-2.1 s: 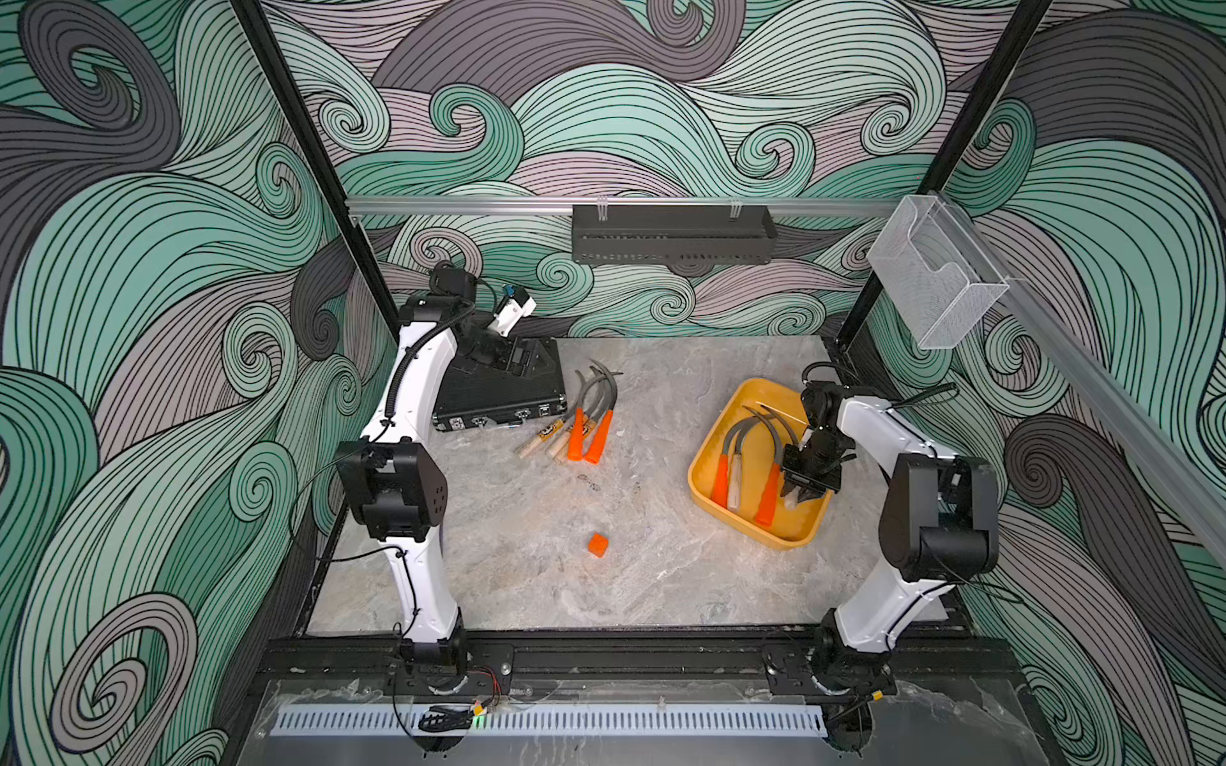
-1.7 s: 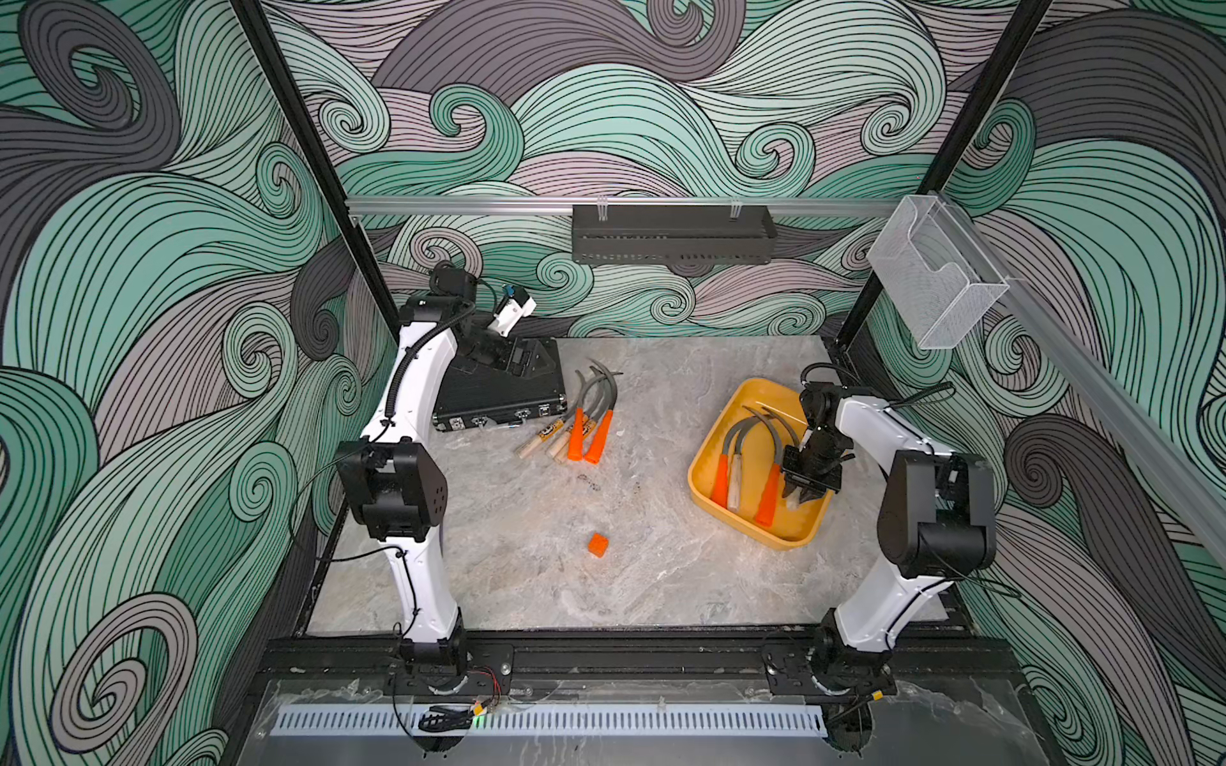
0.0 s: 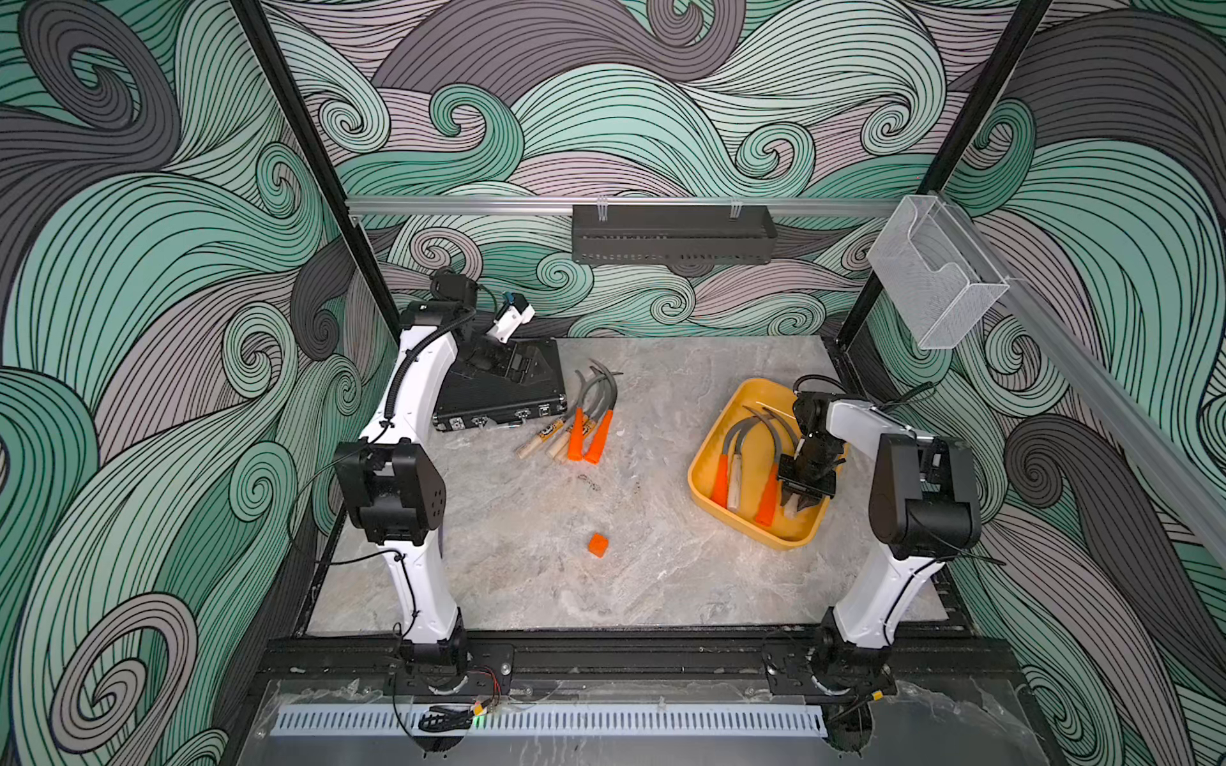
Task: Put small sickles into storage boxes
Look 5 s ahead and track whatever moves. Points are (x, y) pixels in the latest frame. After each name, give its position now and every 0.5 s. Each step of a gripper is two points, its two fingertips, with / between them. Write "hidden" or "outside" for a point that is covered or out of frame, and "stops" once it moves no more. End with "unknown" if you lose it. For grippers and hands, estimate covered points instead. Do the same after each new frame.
robot's right gripper: (784, 505)/(796, 509) (783, 505)/(798, 510) (784, 488)/(799, 494) (763, 433)/(778, 440) (680, 430)/(697, 436) (633, 419)/(667, 434) (607, 427)/(643, 436) (606, 426)/(647, 425) (608, 416)/(649, 414) (607, 417)/(645, 415) (601, 436)/(637, 430)

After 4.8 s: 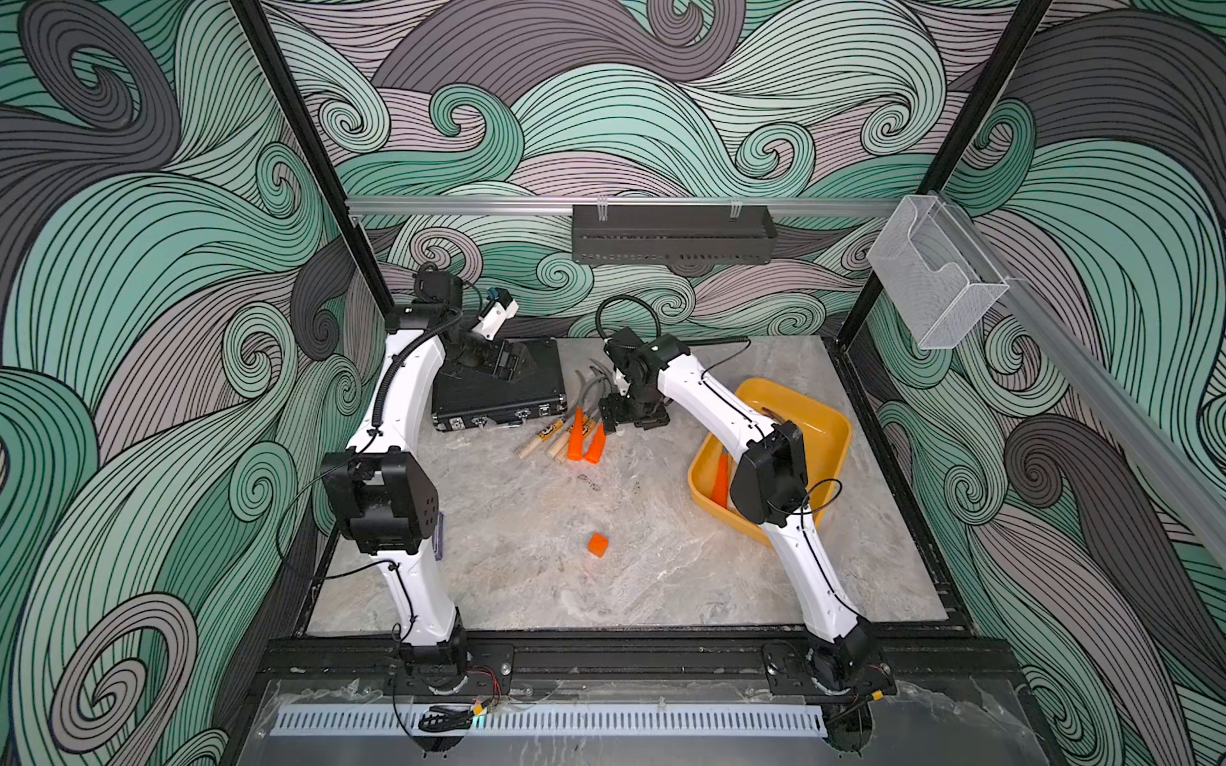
robot's right gripper: (606, 432)/(642, 427) (598, 437)/(634, 430) (596, 448)/(631, 440) (590, 455)/(624, 446) (585, 455)/(619, 446) (586, 457)/(620, 448) (596, 454)/(630, 444) (616, 453)/(649, 443) (619, 439)/(648, 434) stops

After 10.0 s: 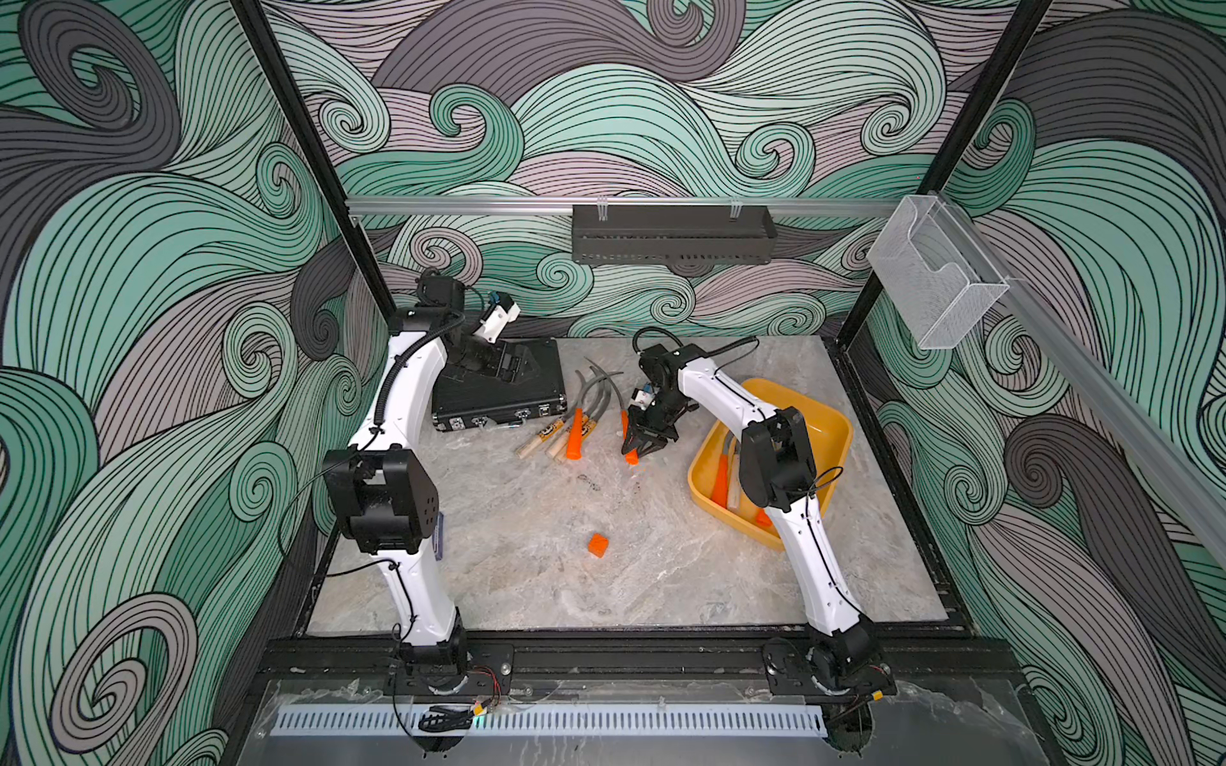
small sickle with orange handle: (619, 410) (621, 402) (648, 404) (687, 407) (720, 412) (738, 420) (755, 429) (764, 439) (774, 450) stops
robot's right gripper: (625, 453)/(635, 456) (628, 448)/(637, 452) (650, 457)/(660, 462) (686, 460)/(695, 467) (714, 463)/(722, 471) (728, 473)/(736, 482) (739, 480)/(747, 490) (747, 489)/(756, 498) (757, 499)/(767, 507) (764, 495)/(775, 501) (768, 500)/(781, 506)

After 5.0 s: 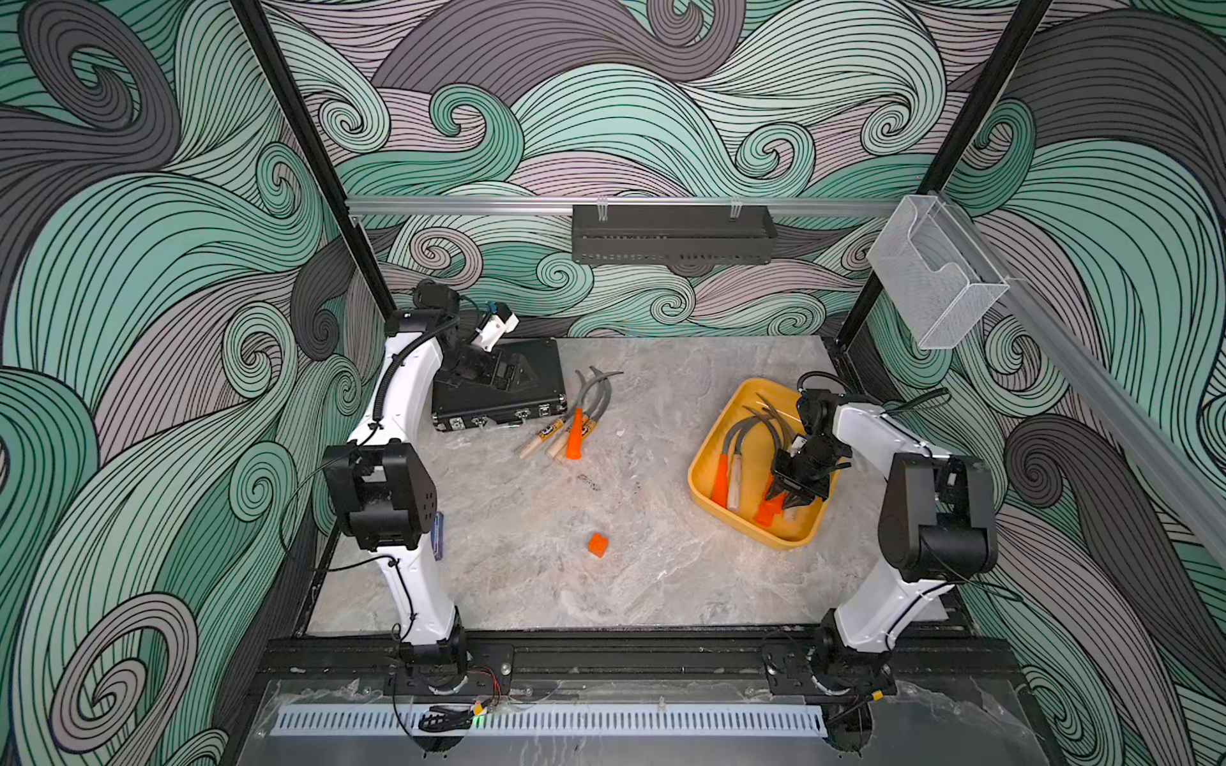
robot's left gripper: (504, 375)/(537, 382) (510, 386)/(543, 395) (537, 392)/(570, 403) (542, 411)/(577, 421) (541, 421)/(575, 429) (544, 431)/(578, 441) (549, 419)/(582, 431) (502, 375)/(541, 386) (473, 368)/(514, 373) stops
robot's right gripper: (768, 500)/(781, 506) (766, 494)/(784, 503) (773, 470)/(787, 478) (770, 487)/(783, 495) (771, 481)/(783, 489) (767, 478)/(779, 485) (767, 470)/(781, 478) (689, 437)/(702, 443) (628, 404)/(662, 416) (608, 427)/(647, 447) (602, 430)/(633, 434)

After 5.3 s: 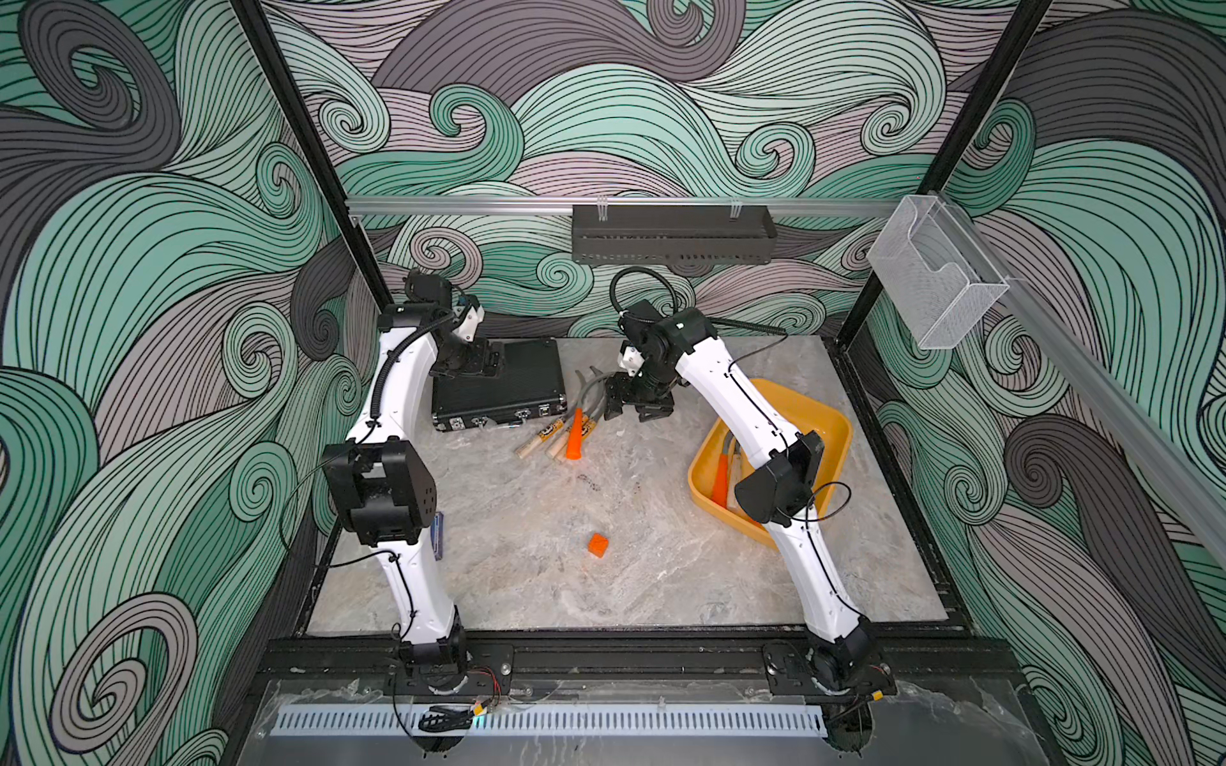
robot's left gripper: (462, 368)/(506, 369) (466, 370)/(509, 369) (482, 378)/(520, 377) (473, 373)/(512, 378) (457, 368)/(501, 378) (455, 398)/(500, 407) (455, 387)/(500, 396) (451, 393)/(498, 402) (457, 399)/(503, 408) (459, 401)/(504, 408) (461, 409)/(506, 414)
robot's right gripper: (607, 417)/(639, 419) (601, 416)/(630, 416) (604, 417)/(631, 418) (612, 419)/(639, 419) (626, 409)/(652, 410) (628, 412)/(654, 413) (605, 413)/(632, 413) (591, 422)/(620, 419) (573, 428)/(604, 425) (569, 435)/(600, 431) (564, 437)/(594, 434)

